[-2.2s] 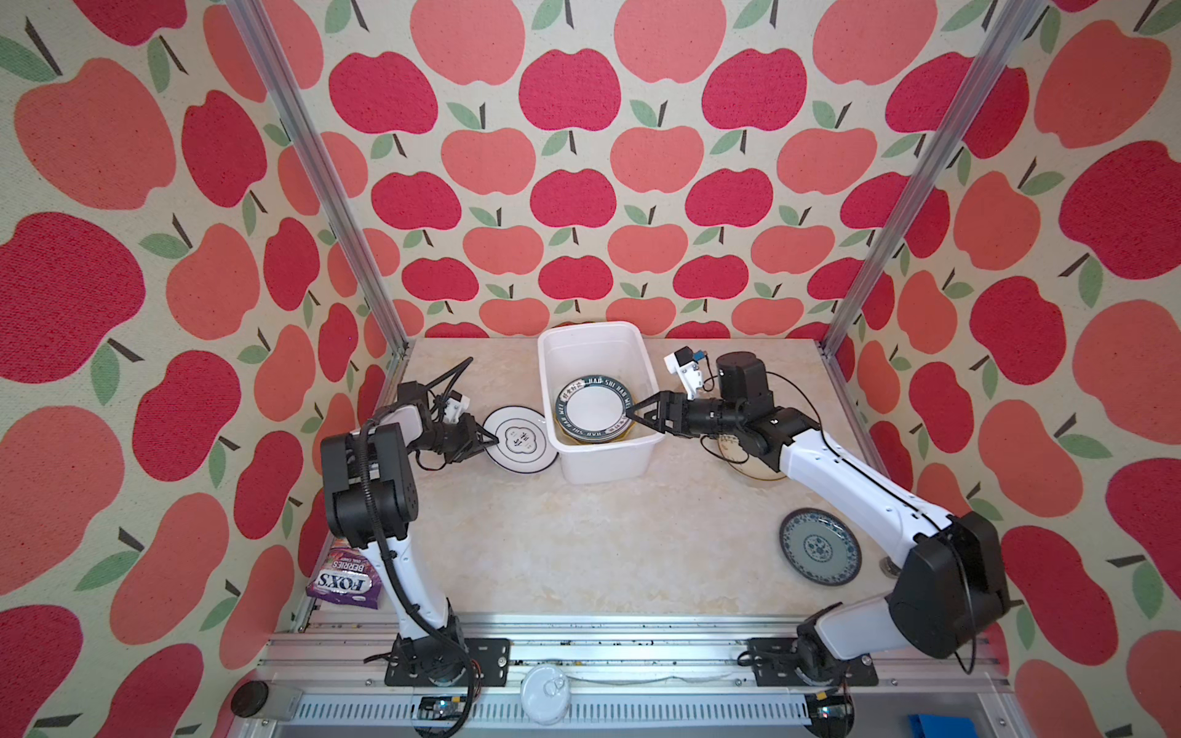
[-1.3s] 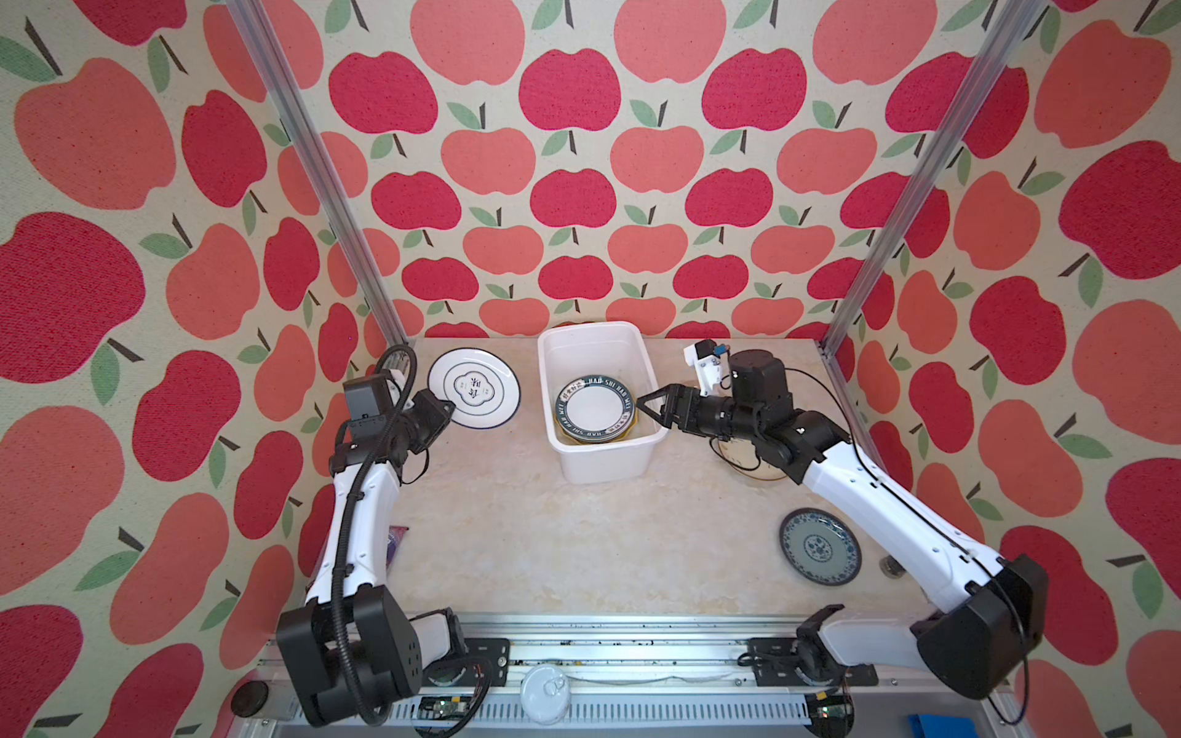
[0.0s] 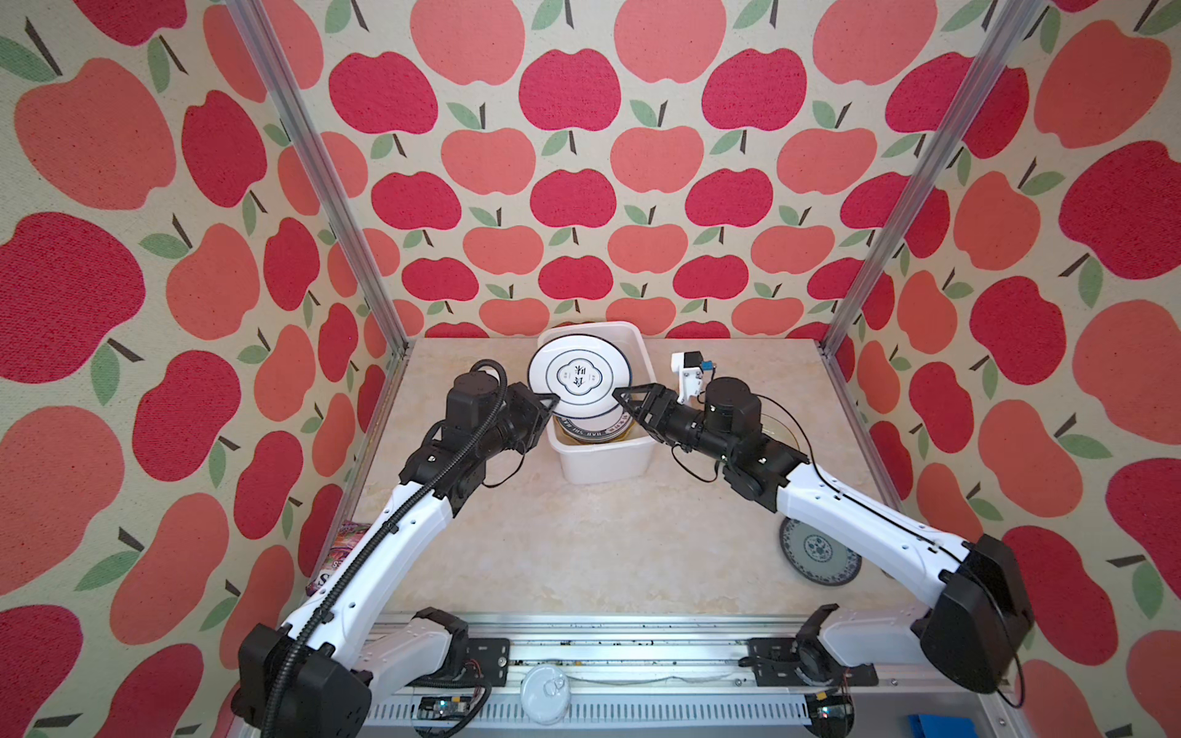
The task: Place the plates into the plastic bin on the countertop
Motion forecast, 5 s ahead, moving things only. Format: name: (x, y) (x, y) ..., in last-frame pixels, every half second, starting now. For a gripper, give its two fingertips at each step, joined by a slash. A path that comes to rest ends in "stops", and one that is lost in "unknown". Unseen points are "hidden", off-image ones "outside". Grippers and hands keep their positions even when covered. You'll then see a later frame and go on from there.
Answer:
white plate with black rim: (579, 376) (583, 376) (591, 373) (594, 378) (606, 374) (600, 371) (598, 383) (596, 396) (595, 401) stops
left gripper: (557, 397)/(555, 402) (563, 395)/(561, 400) (569, 393)/(566, 401) (566, 379)/(559, 403) (539, 384)/(535, 412) (526, 387)/(524, 419) (525, 390)/(521, 421) (524, 392)/(517, 424) (518, 395)/(512, 425) (511, 397)/(505, 427) (505, 399)/(500, 428)
right gripper: (614, 389)/(629, 411) (613, 387)/(626, 408) (615, 388)/(627, 405) (619, 391)/(623, 398) (623, 386)/(625, 394) (592, 363)/(596, 373) (581, 372)/(584, 381) (569, 380)/(573, 389) stops

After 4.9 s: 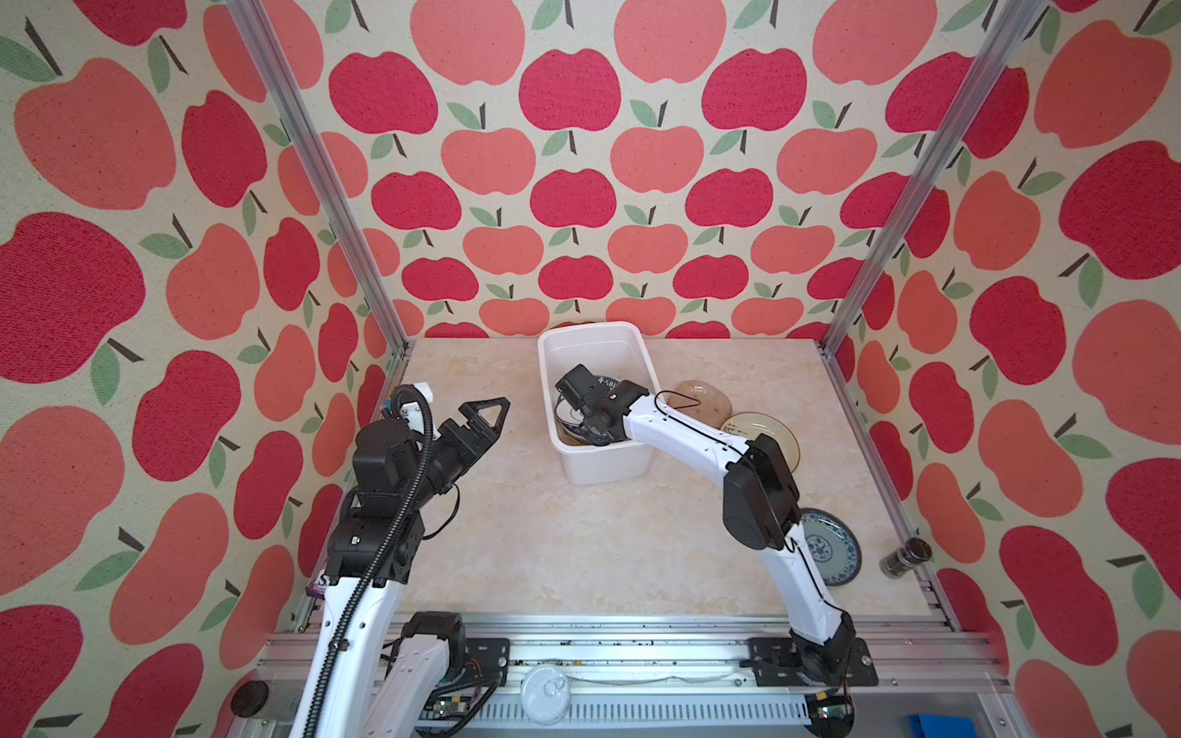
left gripper: (506, 399)/(500, 428) (503, 399)/(498, 428) (502, 399)/(496, 428) (504, 400)/(498, 429) (517, 405)/(508, 435) (530, 410)/(519, 441) (653, 435)/(633, 470) (736, 426)/(716, 456) (741, 419)/(729, 448) (746, 412)/(742, 441) (749, 406)/(753, 435)
right gripper: (563, 386)/(567, 395) (559, 389)/(565, 401) (559, 383)/(569, 403) (562, 372)/(574, 398) (575, 369)/(586, 393) (589, 365)/(598, 389) (736, 410)/(758, 434) (784, 454)/(808, 487) (783, 457)/(804, 486) stops

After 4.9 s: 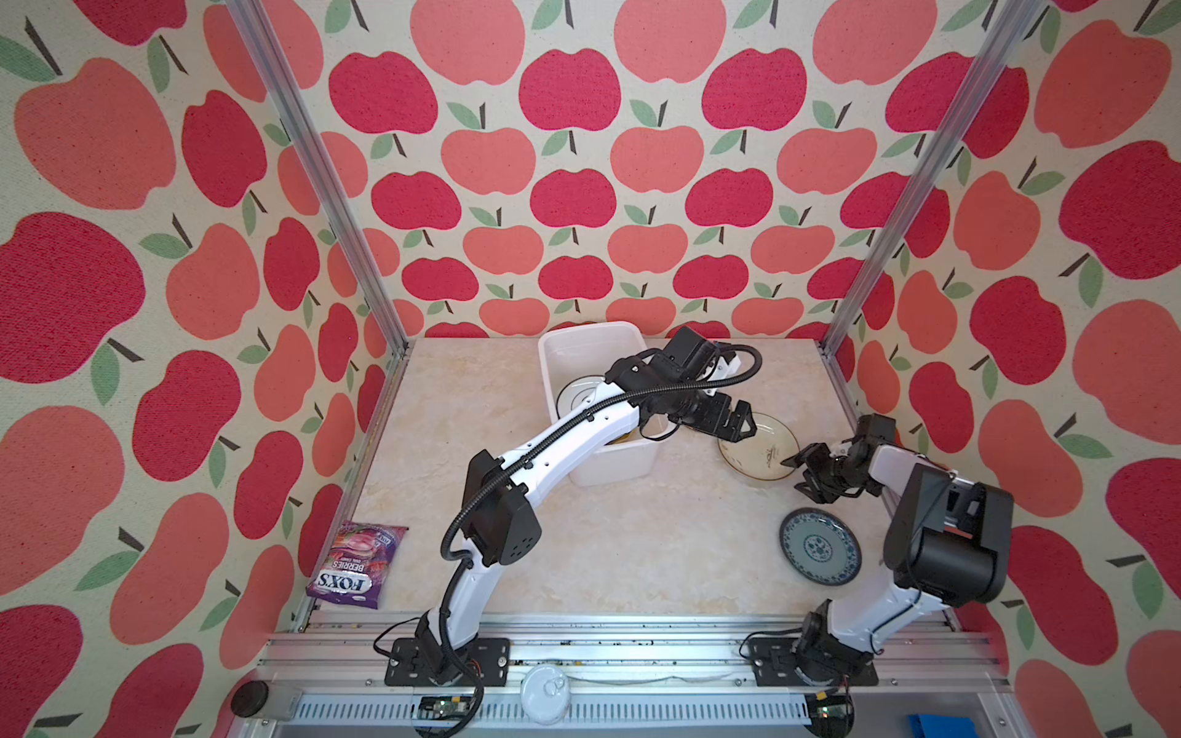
cream plate with green motif: (758, 445) (758, 445) (758, 443) (763, 446) (775, 437) (753, 396) (682, 362) (623, 365) (603, 370) (599, 377) (600, 380)
left gripper: (749, 406)/(753, 435) (750, 406)/(754, 434) (750, 406)/(754, 434) (749, 406)/(753, 435) (746, 397)/(750, 428) (694, 396)/(689, 431) (594, 407)/(586, 444) (551, 413)/(545, 449) (543, 413)/(537, 450) stops
right gripper: (781, 461)/(797, 485) (778, 460)/(794, 479) (777, 460)/(788, 472) (785, 468)/(789, 474) (798, 460)/(802, 465) (780, 416)/(784, 422) (715, 381)/(718, 386) (652, 377)/(656, 383) (623, 379)/(627, 385) (610, 383)/(614, 390) (605, 384)/(609, 392)

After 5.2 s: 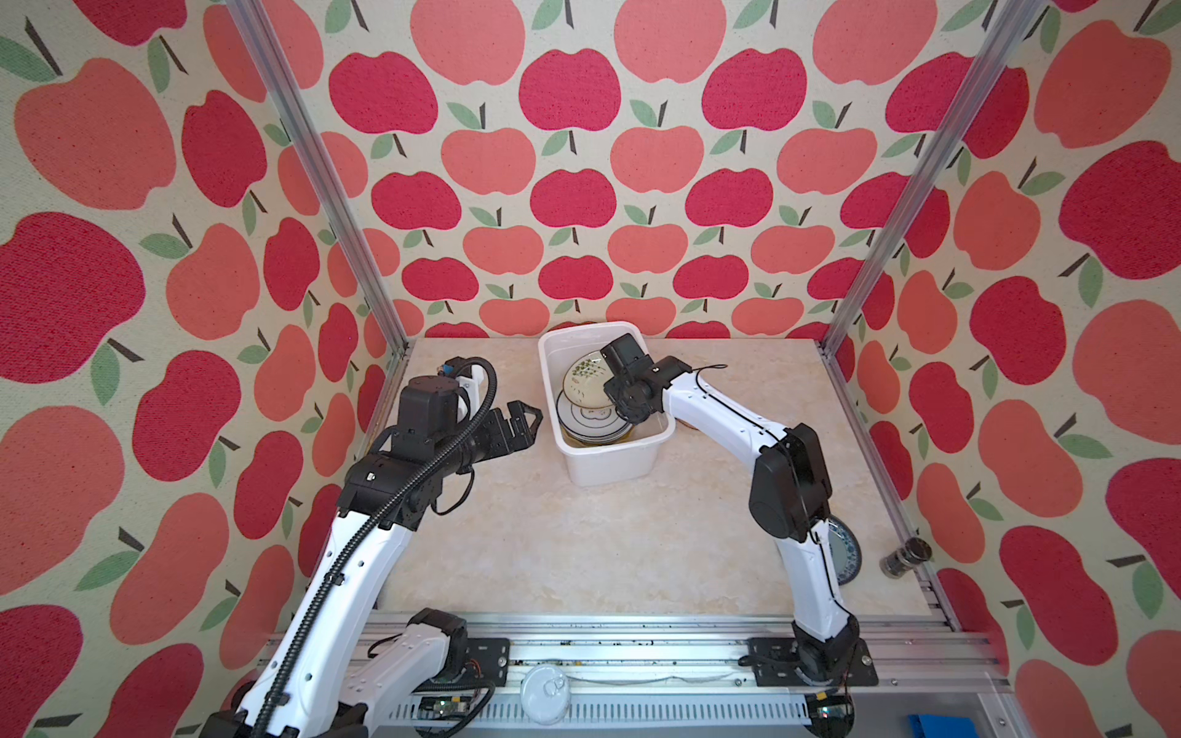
cream plate with green motif: (600, 378) (603, 384) (595, 386) (595, 393) (596, 399) stops
left gripper: (539, 406)/(533, 443) (541, 406)/(533, 443) (536, 410)/(529, 447) (535, 411)/(528, 448) (535, 411)/(528, 448) (535, 412)/(528, 449) (533, 415)/(526, 452) (533, 415)/(526, 452) (529, 419)/(522, 456) (533, 418)/(523, 457) (646, 437)/(624, 473)
right gripper: (603, 384)/(607, 391) (602, 382)/(605, 389) (573, 377)/(577, 384) (565, 387)/(568, 394) (565, 391)/(568, 399) (565, 392)/(569, 401) (565, 399)/(570, 410) (565, 398)/(574, 413) (563, 390)/(574, 407) (580, 371)/(592, 393) (733, 429)/(752, 455)

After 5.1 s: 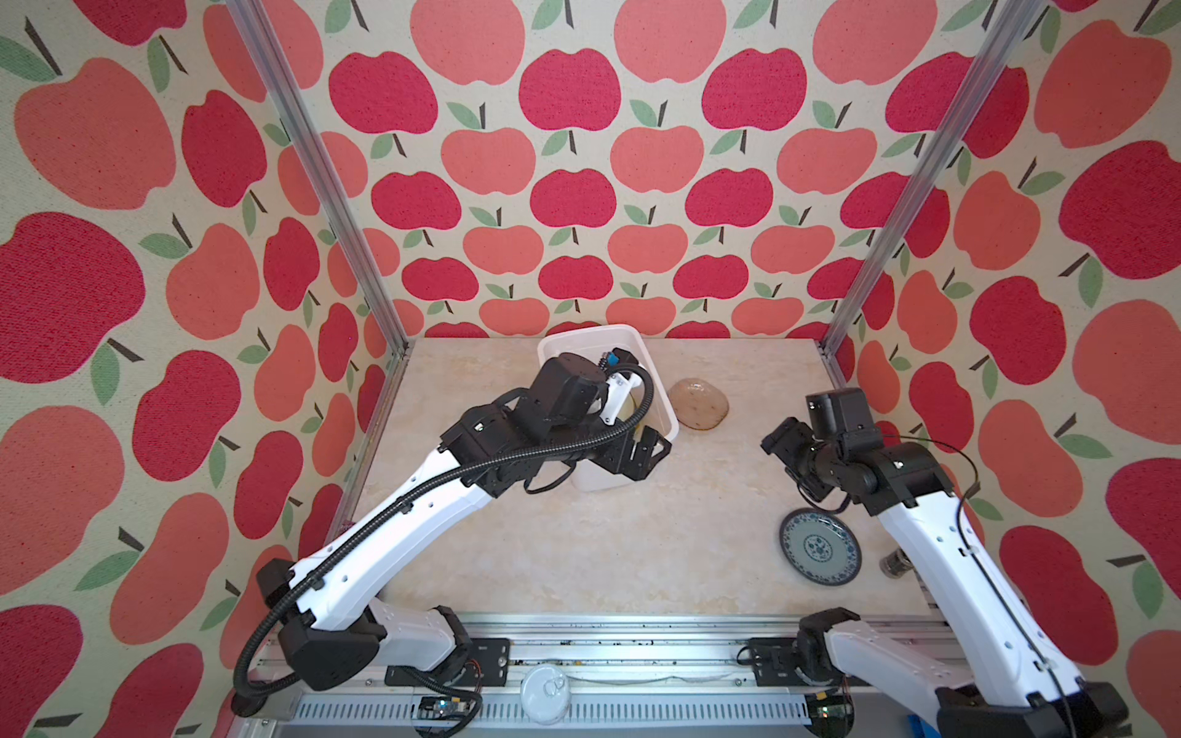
blue patterned plate: (819, 546) (819, 546) (819, 546) (819, 546) (817, 542) (803, 520) (778, 494) (745, 484) (712, 474) (691, 468) (690, 466)
left gripper: (668, 441)/(644, 476) (696, 455)/(675, 489) (723, 469)/(706, 501) (745, 478)/(731, 510) (747, 469)/(734, 502) (762, 461)/(750, 496) (762, 460)/(749, 493) (734, 443)/(724, 477) (705, 426)/(700, 460) (688, 415)/(685, 450) (688, 415)/(685, 450)
right gripper: (764, 441)/(784, 467) (780, 477)/(800, 503) (797, 513)/(816, 539) (810, 542)/(828, 568) (809, 539)/(826, 561) (803, 518)/(818, 540) (788, 492)/(802, 514) (757, 478)/(768, 495) (725, 464)/(733, 476) (704, 456)/(712, 465) (701, 457)/(710, 464)

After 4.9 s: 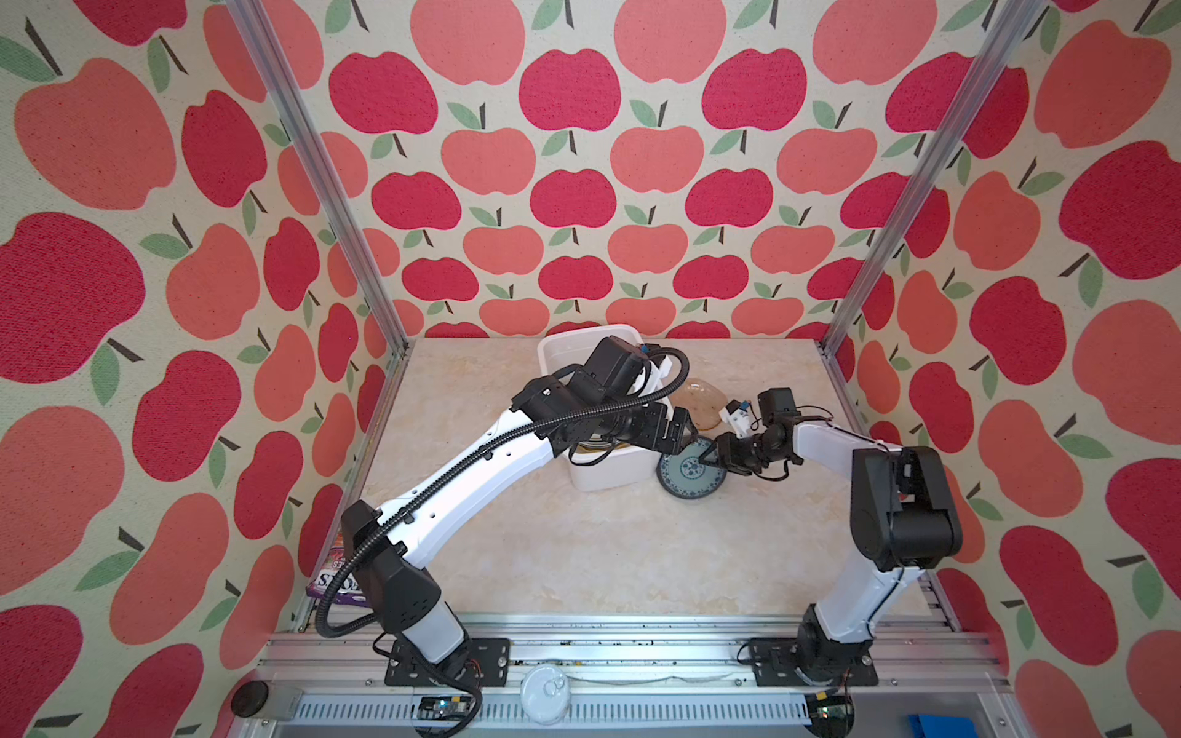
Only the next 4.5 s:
blue patterned plate: (690, 467) (690, 465) (717, 446) (723, 412) (663, 385) (628, 378) (616, 389) (604, 399) stops
left gripper: (688, 415)/(685, 450) (688, 415)/(685, 450) (656, 413)/(644, 450) (606, 415)/(587, 457) (591, 425)/(571, 469) (577, 433)/(556, 479) (565, 439)/(544, 488) (554, 445)/(532, 498) (546, 452)/(524, 506) (546, 452)/(526, 506)
right gripper: (699, 458)/(710, 465) (707, 456)/(710, 463) (736, 440)/(739, 446) (742, 411)/(746, 418) (679, 391)/(683, 399) (633, 383)/(638, 391) (603, 384)/(609, 394) (573, 385)/(580, 397) (561, 380)/(572, 399) (561, 380)/(572, 399)

